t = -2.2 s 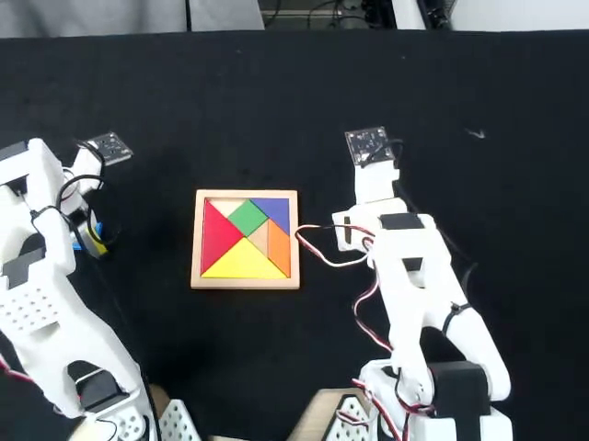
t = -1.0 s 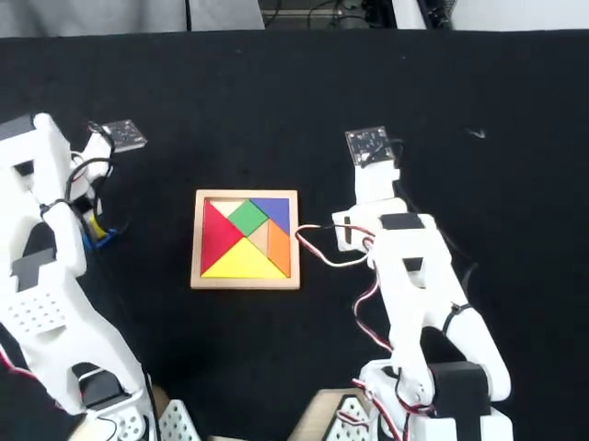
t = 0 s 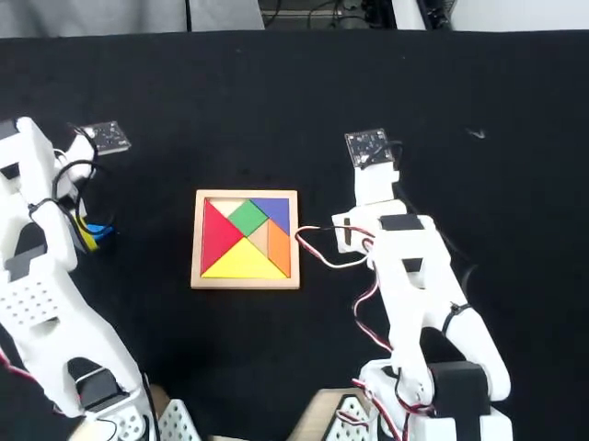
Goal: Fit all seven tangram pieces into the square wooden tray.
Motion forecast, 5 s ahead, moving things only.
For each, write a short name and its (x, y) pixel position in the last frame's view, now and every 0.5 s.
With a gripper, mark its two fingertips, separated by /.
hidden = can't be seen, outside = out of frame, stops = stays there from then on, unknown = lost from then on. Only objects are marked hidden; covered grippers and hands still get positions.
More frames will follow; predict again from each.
small blue triangle: (94, 232) (93, 232) (93, 232) (93, 240) (90, 254) (90, 254) (89, 255) stops
left gripper: (96, 248)/(89, 252) (89, 255)/(83, 259) (88, 231)/(81, 234) (87, 226)/(80, 230) (86, 248)/(80, 253) (102, 250)/(96, 257) (114, 253)/(91, 257) (117, 252)/(82, 255) (115, 254)/(79, 253) (111, 257)/(75, 252) (108, 257)/(75, 252)

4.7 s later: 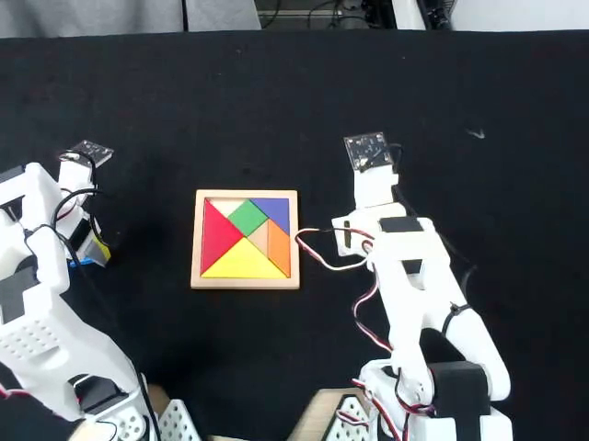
small blue triangle: (85, 255) (85, 255) (85, 255) (86, 254) (88, 253) hidden hidden hidden hidden (221, 202) (222, 204)
left gripper: (108, 257)/(75, 252) (108, 257)/(75, 252) (108, 257)/(75, 252) (109, 256)/(76, 251) (109, 255)/(77, 250) (127, 224)/(96, 223) (220, 206)/(195, 201) (228, 204)/(204, 199) (214, 196)/(197, 194) (201, 185)/(187, 185) (192, 159)/(173, 161)
right gripper: (370, 240)/(377, 239) (370, 240)/(377, 239) (370, 240)/(377, 239) (370, 240)/(377, 239) (370, 240)/(377, 239) (370, 240)/(377, 239) (387, 239)/(394, 239) (391, 238)/(399, 238) stops

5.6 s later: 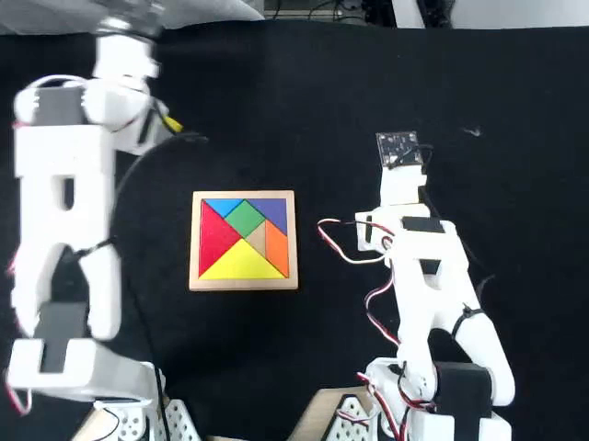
left gripper: (181, 129)/(155, 131) (134, 182)/(114, 183) (86, 235)/(74, 234) (75, 256)/(66, 255) (116, 230)/(108, 231) (135, 231)/(128, 233) (137, 248)/(129, 249) (136, 265)/(128, 267) (135, 283)/(127, 284) (134, 290)/(127, 291) (134, 290)/(127, 291)
right gripper: (391, 238)/(399, 238) (411, 246)/(419, 246) (430, 254)/(439, 254) (433, 245)/(442, 244) (410, 211)/(418, 210) (400, 212)/(409, 211) (396, 236)/(404, 235) (392, 257)/(400, 256) (389, 278)/(396, 277) (387, 287)/(395, 286) (387, 287)/(395, 286)

